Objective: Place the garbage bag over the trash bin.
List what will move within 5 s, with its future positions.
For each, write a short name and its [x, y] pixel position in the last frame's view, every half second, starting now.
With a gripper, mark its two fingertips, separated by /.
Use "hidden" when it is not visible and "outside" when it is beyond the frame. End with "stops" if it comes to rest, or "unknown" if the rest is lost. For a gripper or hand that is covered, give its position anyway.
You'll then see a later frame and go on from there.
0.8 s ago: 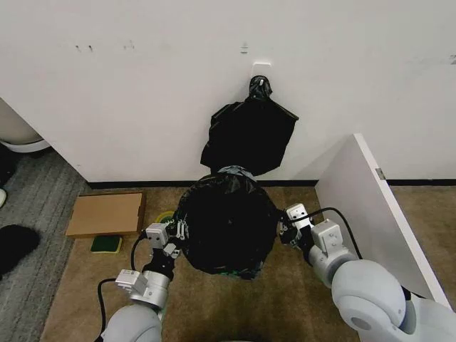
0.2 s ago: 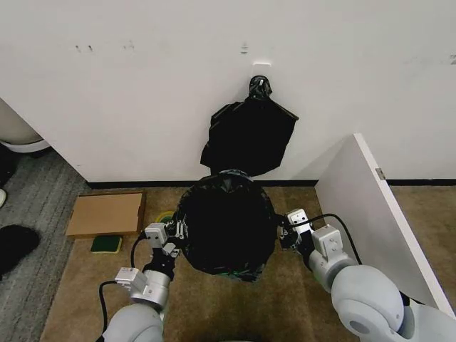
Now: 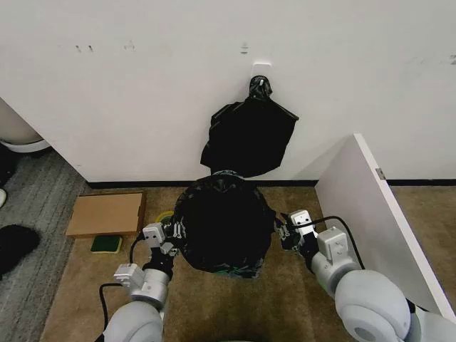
blue trash bin: [224, 227] [220, 232] [220, 234] stops
robot's left gripper: [183, 211]/[184, 211] [183, 222]/[184, 222] [187, 227]/[192, 225] [180, 227]/[198, 221] [158, 212]/[191, 214] [132, 233]/[171, 234] [118, 234]/[158, 231] [129, 240]/[167, 240] [135, 238]/[173, 238] stops
robot's right gripper: [280, 218]/[276, 219] [306, 217]/[283, 220] [313, 226]/[280, 229] [310, 228]/[278, 231] [327, 203]/[292, 206] [326, 215]/[289, 216] [326, 227]/[288, 227] [337, 230]/[296, 228] [330, 231]/[289, 229] [327, 231]/[286, 229] [325, 232]/[284, 230]

